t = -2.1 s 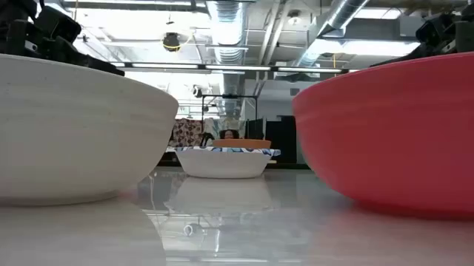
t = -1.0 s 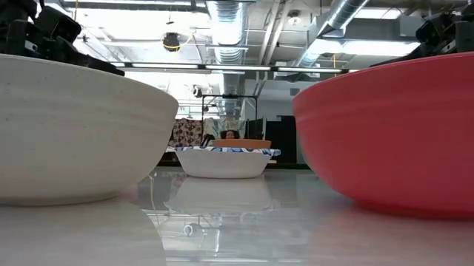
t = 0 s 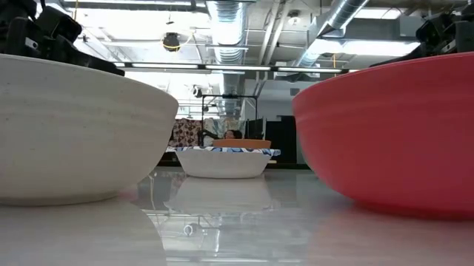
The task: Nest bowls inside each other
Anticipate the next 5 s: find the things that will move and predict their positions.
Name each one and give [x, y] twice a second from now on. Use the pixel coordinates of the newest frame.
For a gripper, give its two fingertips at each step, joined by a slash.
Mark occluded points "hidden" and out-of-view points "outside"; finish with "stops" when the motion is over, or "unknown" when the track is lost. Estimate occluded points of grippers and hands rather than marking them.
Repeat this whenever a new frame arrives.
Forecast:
robot's left gripper: [122, 75]/[114, 70] [127, 77]/[123, 68] [124, 47]/[114, 30] [115, 34]/[103, 11] [113, 30]/[99, 7] [114, 30]/[99, 7] [116, 33]/[105, 12] [116, 34]/[105, 13] [115, 39]/[104, 19] stops
robot's right gripper: [369, 69]/[368, 70] [369, 64]/[368, 66] [372, 33]/[371, 35] [370, 12]/[366, 24] outside/[402, 10] outside outside outside outside outside outside

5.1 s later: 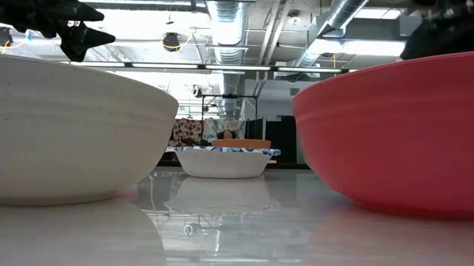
red plastic bowl: [419, 135] [394, 135] stops
robot's left gripper: [115, 39]/[105, 19] [115, 40]/[104, 20] [115, 41]/[104, 21] [114, 41]/[104, 21] [114, 41]/[104, 21] [114, 42]/[104, 22] [114, 44]/[103, 24] [115, 52]/[108, 34] stops
robot's right gripper: outside outside [466, 69]/[466, 69] outside [471, 91]/[472, 91] [466, 94]/[471, 94] [459, 95]/[465, 95] [406, 90]/[407, 91] [414, 111]/[414, 111] [412, 116]/[412, 116] [408, 119]/[409, 120]

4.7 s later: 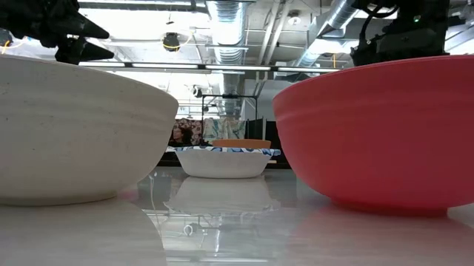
blue-patterned paper bowl: [223, 162] [223, 162] [223, 162] [222, 162] [221, 162] [220, 162] [218, 162] [218, 162] [218, 162] [221, 160] [232, 137]
robot's right gripper: [412, 120]/[413, 121] [366, 88]/[366, 89] [274, 53]/[276, 57] [246, 96]/[254, 106] [246, 135]/[256, 139] [253, 144]/[261, 147] [254, 143]/[258, 146] [248, 140]/[258, 147] [244, 152]/[254, 157] [253, 156]/[254, 156] [249, 136]/[249, 136]

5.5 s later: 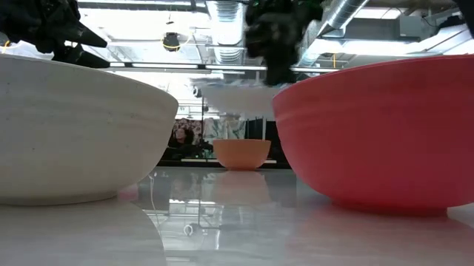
blue-patterned paper bowl: [248, 99] [350, 61] hidden hidden hidden hidden hidden hidden hidden hidden hidden
robot's left gripper: [110, 64]/[107, 46] [110, 65]/[107, 46] [110, 65]/[107, 46] [110, 65]/[107, 46] [110, 66]/[106, 47] [109, 66]/[106, 48] [109, 66]/[106, 48] [109, 66]/[106, 48] [109, 66]/[106, 48] [99, 58]/[84, 29] outside
robot's right gripper: [267, 85]/[267, 85] [362, 54]/[362, 54] [437, 69]/[437, 69] [453, 93]/[453, 93] [454, 98]/[454, 98] [441, 86]/[441, 86] [461, 99]/[463, 99] outside [455, 111]/[464, 111] [352, 84]/[357, 93] [354, 85]/[358, 93]

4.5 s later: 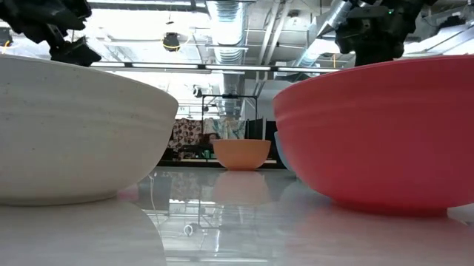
white plastic bowl: [59, 130] [59, 130] [59, 130] [59, 130] [63, 130] [84, 130] [104, 131] stops
blue-patterned paper bowl: hidden hidden hidden hidden hidden hidden [70, 53] [151, 18] [209, 14] [250, 34] [259, 39]
robot's left gripper: [99, 58]/[84, 29] outside outside outside outside outside [29, 55]/[29, 55] [127, 21]/[127, 21] [180, 25]/[180, 25] [223, 52]/[223, 52] [229, 55]/[229, 54]
robot's right gripper: [352, 84]/[357, 93] [354, 85]/[358, 93] [352, 85]/[356, 93] [352, 85]/[356, 93] [352, 85]/[356, 93] [354, 83]/[358, 91] [352, 80]/[356, 87] [338, 76]/[345, 81] [317, 49]/[322, 56] [310, 21]/[315, 27] [296, 19]/[304, 27]

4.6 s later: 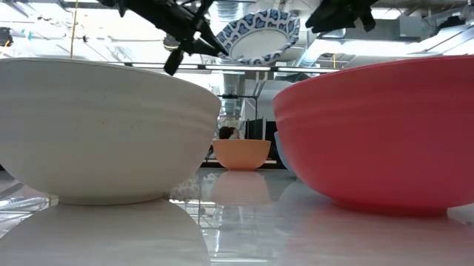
robot's left gripper: [228, 55]/[228, 54] [229, 55]/[229, 55] [230, 53]/[230, 53] [229, 55]/[230, 53] [221, 72]/[229, 58] [219, 74]/[226, 57] [217, 77]/[224, 60] [214, 81]/[221, 65] [214, 81]/[220, 66] [214, 81]/[220, 66] [218, 57]/[219, 38]
robot's right gripper: [306, 19]/[312, 25] [295, 21]/[304, 29] [283, 38]/[292, 45] [289, 48]/[289, 48] [324, 69]/[324, 70] [391, 76]/[391, 76] [447, 82]/[447, 82] [441, 95]/[442, 95] [436, 102]/[440, 102] [424, 106]/[429, 104] [377, 110]/[382, 109]

